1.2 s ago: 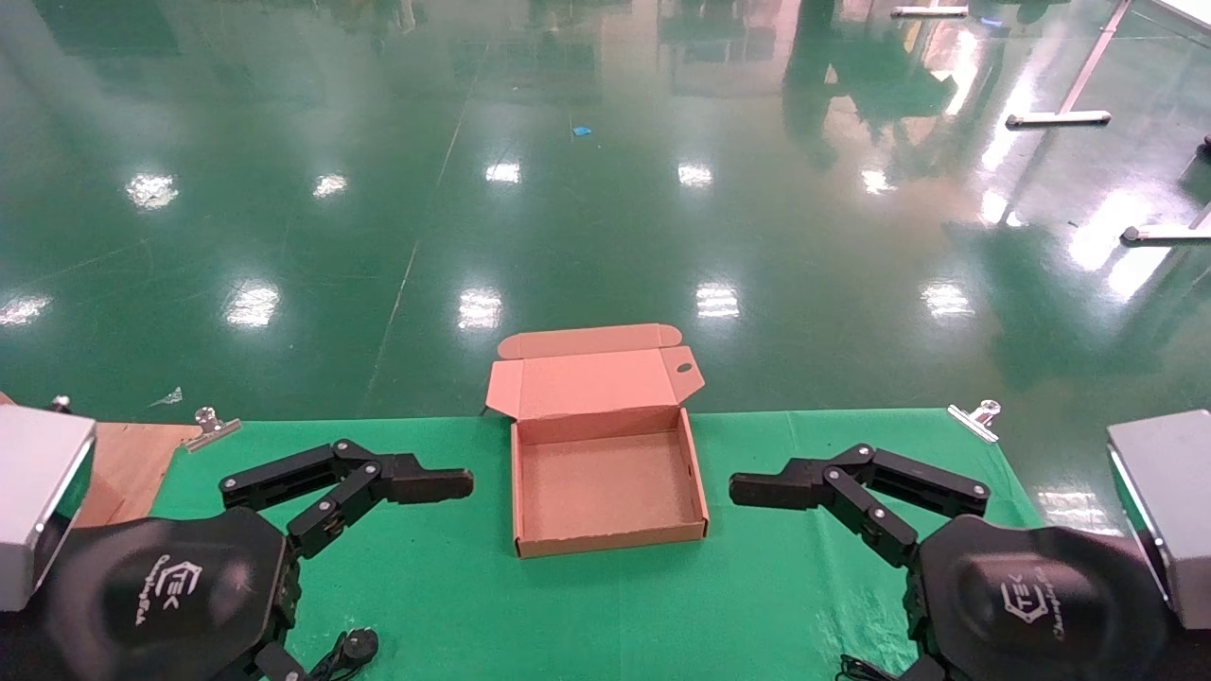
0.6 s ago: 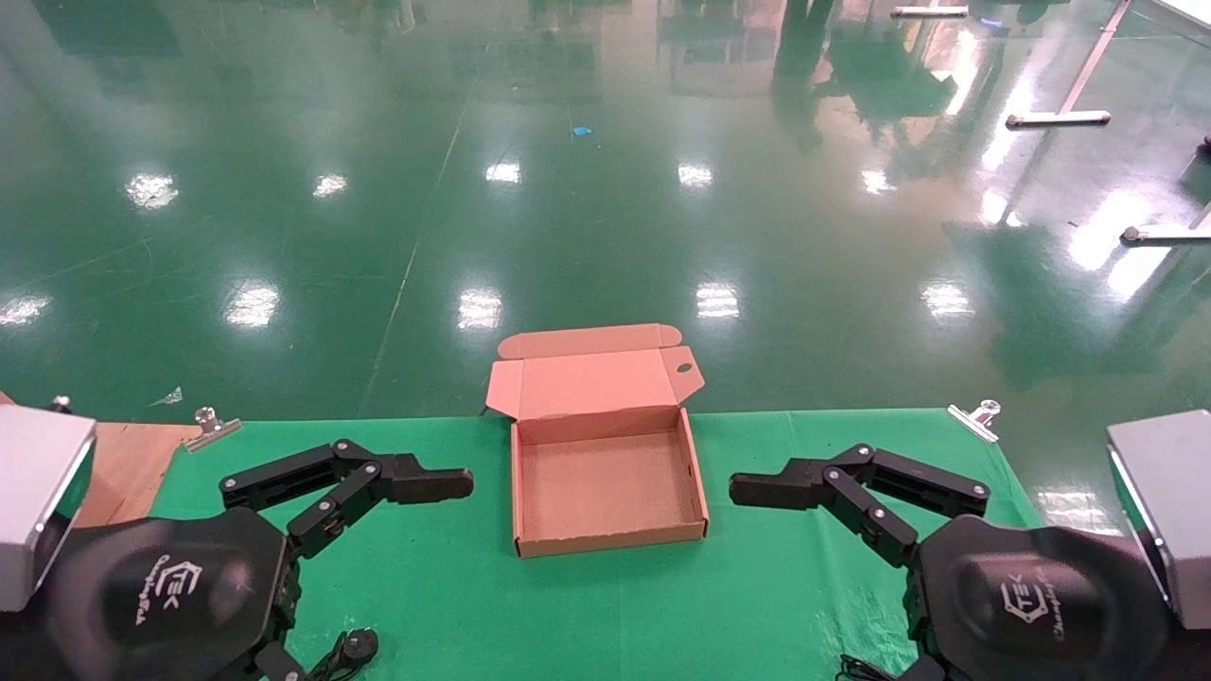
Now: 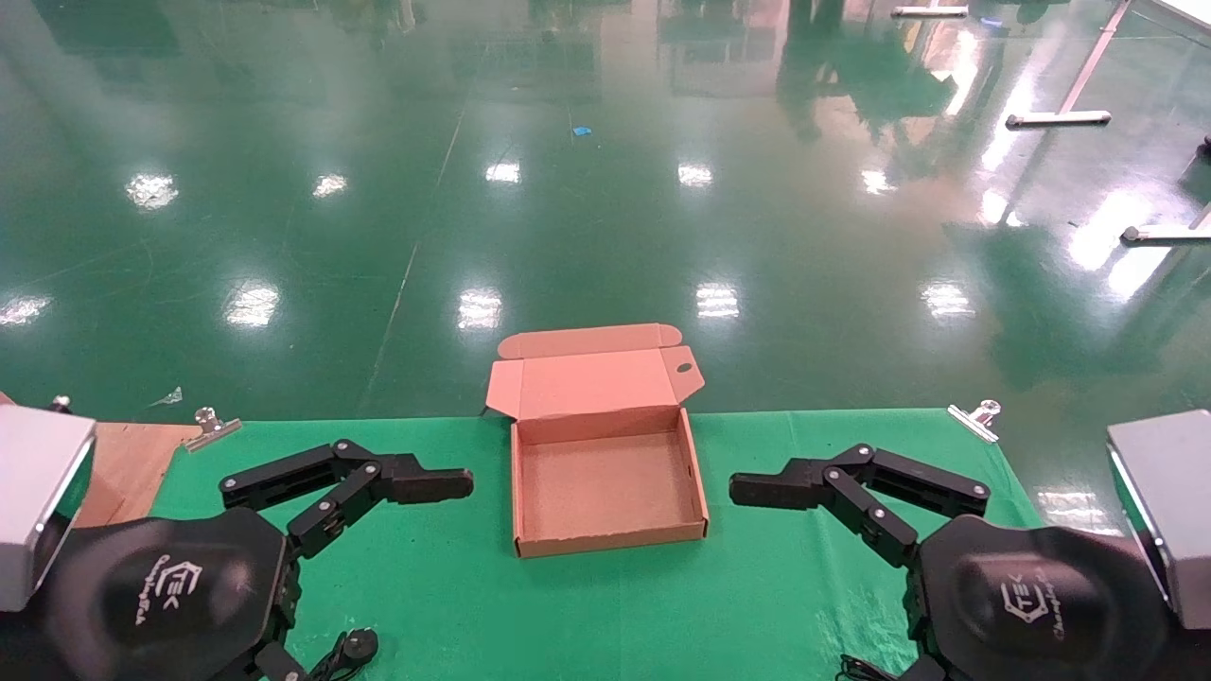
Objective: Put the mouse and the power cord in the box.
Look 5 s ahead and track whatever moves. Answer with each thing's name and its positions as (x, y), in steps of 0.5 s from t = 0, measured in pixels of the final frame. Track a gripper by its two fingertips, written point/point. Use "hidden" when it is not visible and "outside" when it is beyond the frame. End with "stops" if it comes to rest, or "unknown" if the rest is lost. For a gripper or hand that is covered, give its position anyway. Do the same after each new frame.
black power cord: (329, 668) (329, 668) (329, 668) (329, 668) (329, 668) (329, 668) (329, 668) (329, 668) (329, 675) (318, 674) (336, 544)
black wired mouse: hidden hidden hidden hidden hidden hidden hidden hidden hidden (1060, 673) (942, 598)
robot's left gripper: (448, 679)/(452, 505) (448, 679)/(452, 505) outside/(457, 530) outside/(362, 597) outside/(272, 638) outside/(276, 668) outside/(277, 672) outside outside outside (306, 573)/(313, 551)
robot's right gripper: outside/(743, 539) outside/(743, 539) outside/(741, 570) outside/(821, 649) outside/(888, 643) outside/(878, 653) outside/(871, 655) outside/(872, 660) outside/(874, 679) outside/(874, 669) (861, 537)/(858, 527)

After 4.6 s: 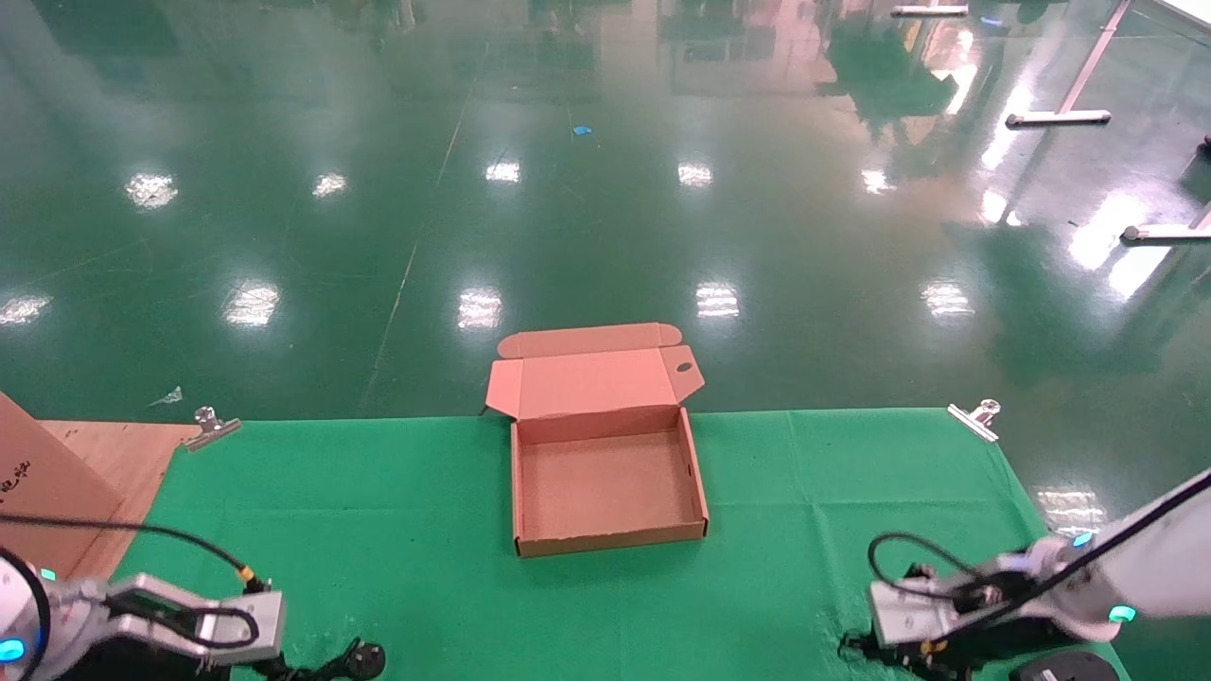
black power cord: (314, 672) (344, 498) (435, 401) (520, 334) (585, 378) (613, 393) (603, 441) (604, 476) stops
black wired mouse: (1060, 673) (899, 571) (772, 487) (675, 415) (696, 393) (694, 416) (689, 450) (658, 422) (592, 431) (601, 438) (606, 443)
robot's left gripper: outside/(282, 670) (327, 524)/(335, 503) (433, 380)/(440, 361) (489, 344)/(495, 326) (569, 372)/(575, 355) (586, 409)/(590, 394) (588, 431)/(594, 412) (540, 420)/(546, 382) (468, 425)/(470, 358) (455, 428)/(455, 355) (462, 429)/(460, 354)
robot's right gripper: (875, 655)/(871, 642) (850, 494)/(847, 485) (730, 378)/(728, 369) (665, 330)/(663, 322) (662, 306)/(661, 298) (664, 331)/(662, 322) (654, 375)/(652, 367) (622, 345)/(620, 336) (570, 383)/(567, 375) (583, 429)/(581, 422) (584, 445)/(578, 426)

